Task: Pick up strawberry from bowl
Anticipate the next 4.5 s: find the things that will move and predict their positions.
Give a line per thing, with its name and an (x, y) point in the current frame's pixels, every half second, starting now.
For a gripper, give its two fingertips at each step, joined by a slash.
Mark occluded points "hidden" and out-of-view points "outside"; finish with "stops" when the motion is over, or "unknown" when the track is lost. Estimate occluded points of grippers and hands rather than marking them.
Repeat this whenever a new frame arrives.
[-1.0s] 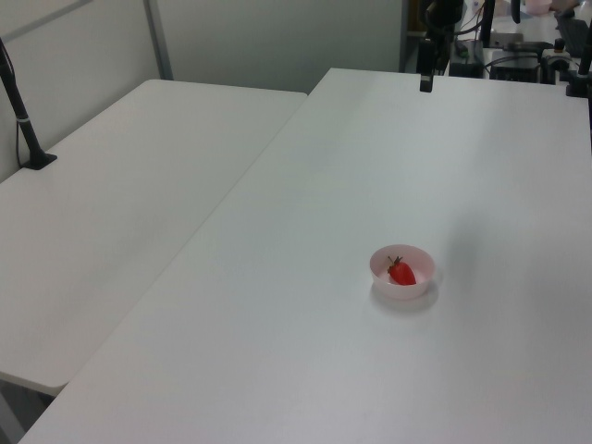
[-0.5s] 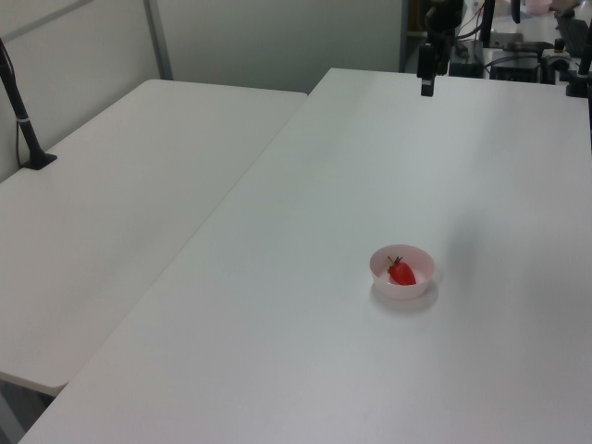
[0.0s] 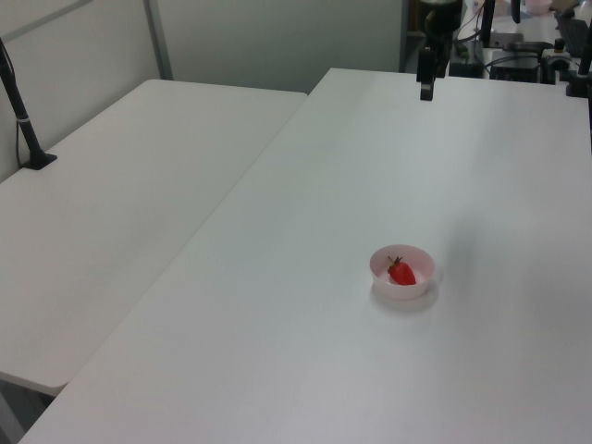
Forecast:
red strawberry: (401, 273) (401, 273) (401, 273) (401, 273) (401, 273) (401, 272) (399, 250) (391, 214) (383, 205) (378, 208)
gripper: (440, 78)/(428, 99) (443, 136)/(436, 162) (427, 196)/(410, 223) (418, 247)/(400, 271) (413, 264)/(396, 286) (405, 273)/(393, 287) (403, 256)/(392, 269) (393, 206)/(386, 218) (382, 201)/(375, 212) (386, 186)/(372, 207)

